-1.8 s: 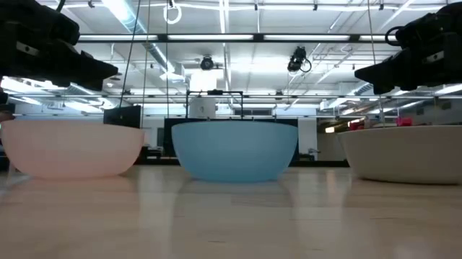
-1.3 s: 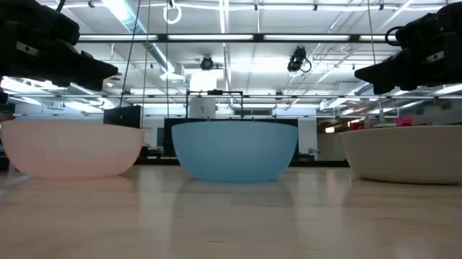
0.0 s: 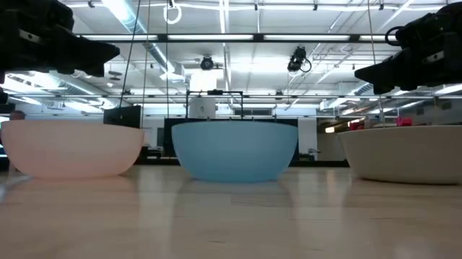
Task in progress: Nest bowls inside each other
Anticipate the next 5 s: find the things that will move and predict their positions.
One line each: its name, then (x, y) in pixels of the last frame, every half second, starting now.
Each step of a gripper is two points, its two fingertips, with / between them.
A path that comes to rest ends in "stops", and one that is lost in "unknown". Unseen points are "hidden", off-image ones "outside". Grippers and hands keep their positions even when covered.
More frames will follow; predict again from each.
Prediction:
robot's left gripper: (118, 51)/(115, 49) (118, 36)/(115, 34) (129, 59)/(129, 56) (129, 63)/(129, 60) (126, 60)/(127, 56) (125, 59)/(126, 55) (125, 60)/(126, 56) (119, 70)/(121, 68) (117, 71)/(120, 69) (117, 73)/(120, 71) (114, 84)/(117, 82)
robot's right gripper: (354, 76)/(353, 76) (354, 76)/(353, 76) (353, 64)/(352, 65) (349, 70)/(348, 71) (345, 60)/(345, 67) (342, 79)/(346, 84) (332, 74)/(336, 79) (263, 63)/(267, 69) (195, 52)/(200, 61) (172, 81)/(179, 90) (137, 64)/(144, 74)

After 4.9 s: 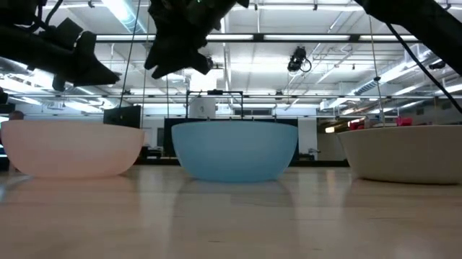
pink bowl: (72, 149) (72, 149) (72, 149) (72, 149) (72, 149) (41, 148) (27, 148) stops
blue bowl: (235, 151) (235, 151) (235, 151) (235, 151) (235, 151) (235, 151) (235, 151) (235, 151) (235, 151) (235, 151) (273, 149)
robot's left gripper: (115, 82)/(118, 79) (113, 88)/(116, 85) (104, 109)/(107, 107) (103, 110)/(106, 108) (103, 110)/(106, 108) (102, 113)/(105, 111) (103, 115)/(104, 114) (99, 110)/(100, 109) (99, 116)/(100, 115) (100, 110)/(101, 109) (100, 109)/(101, 108)
robot's right gripper: (145, 68)/(152, 77) (139, 83)/(145, 91) (143, 91)/(150, 98) (144, 117)/(151, 122) (138, 118)/(145, 123) (134, 135)/(141, 140) (149, 127)/(155, 132) (199, 110)/(201, 114) (135, 64)/(138, 68) (104, 71)/(107, 76) (234, 148)/(235, 148)

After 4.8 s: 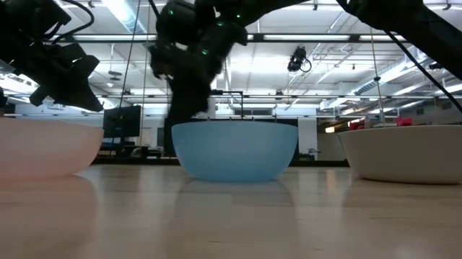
blue bowl: (235, 151) (310, 147) (306, 151) (306, 151) (305, 151) (297, 152) (291, 153) (291, 153) (286, 153) (263, 153) (263, 153)
beige bowl: (413, 155) (427, 155) stops
robot's right gripper: (166, 130)/(168, 133) (243, 142)/(244, 141) (260, 89)/(260, 90) (334, 100)/(330, 102) (316, 135)/(314, 137) (278, 140)/(278, 143) (247, 120)/(248, 123) (274, 131)/(274, 134) (256, 157)/(256, 160) (222, 144)/(222, 147) (280, 97)/(279, 101)

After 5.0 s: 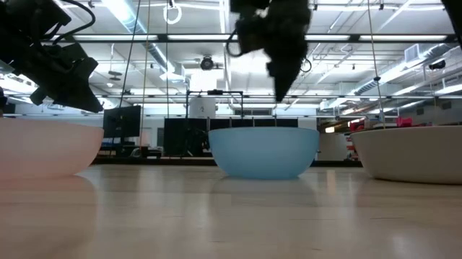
beige bowl: (427, 155) (427, 155) (427, 155) (427, 155) (426, 145) (427, 155) (427, 155) (427, 155) (427, 155) (427, 155) (404, 153)
robot's right gripper: (280, 97)/(279, 101) (352, 83)/(349, 86) (418, 114)/(416, 117) (441, 123)/(438, 128) (435, 141)/(432, 143) (434, 143)/(432, 144) (418, 126)/(416, 127) (420, 131)/(418, 131) (429, 144)/(427, 143) (422, 159)/(422, 157) (406, 155)/(406, 154)

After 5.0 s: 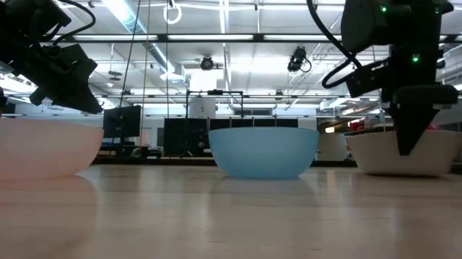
beige bowl: (404, 153) (359, 112) (314, 82) (267, 94) (265, 130) (259, 112) (258, 120) (261, 150) stops
robot's left gripper: (98, 111)/(101, 110) (98, 111)/(101, 110) (98, 111)/(101, 110) (97, 111)/(101, 110) (97, 111)/(101, 110) (98, 111)/(101, 110) (98, 111)/(101, 110) (97, 113)/(101, 112) (99, 115)/(102, 114) (85, 127)/(88, 127) (70, 145)/(71, 145)
robot's right gripper: (406, 155)/(406, 154) (360, 107)/(360, 107) (317, 75)/(317, 75) (267, 85)/(267, 85) (284, 131)/(283, 131) (270, 111)/(269, 111) (267, 77)/(264, 79) (267, 86)/(263, 87) (218, 65)/(216, 71) (204, 45)/(204, 53) (243, 66)/(241, 72)

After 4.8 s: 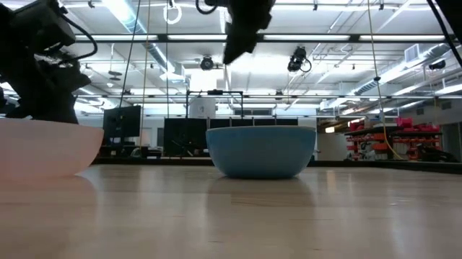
pink bowl: (27, 148) (20, 146) (14, 147) (12, 147) (12, 147) (12, 147) (12, 147) (12, 147) (12, 147) (12, 147) (8, 147)
robot's left gripper: (78, 136)/(80, 136) (60, 156)/(61, 156) (69, 153)/(69, 153) (87, 144)/(88, 144) (124, 127)/(124, 127) (130, 129)/(130, 129) (119, 133)/(120, 133) (111, 136)/(112, 136) (111, 136)/(112, 136) (98, 140)/(99, 140) (46, 140)/(47, 140)
robot's right gripper: (227, 56)/(225, 63) (245, 68)/(243, 73) (243, 64)/(242, 69) outside (151, 29)/(151, 37) (106, 54)/(107, 61) (60, 67)/(62, 72) (45, 76)/(46, 78) (67, 101)/(67, 102) (84, 109)/(84, 110) (130, 140)/(130, 140)

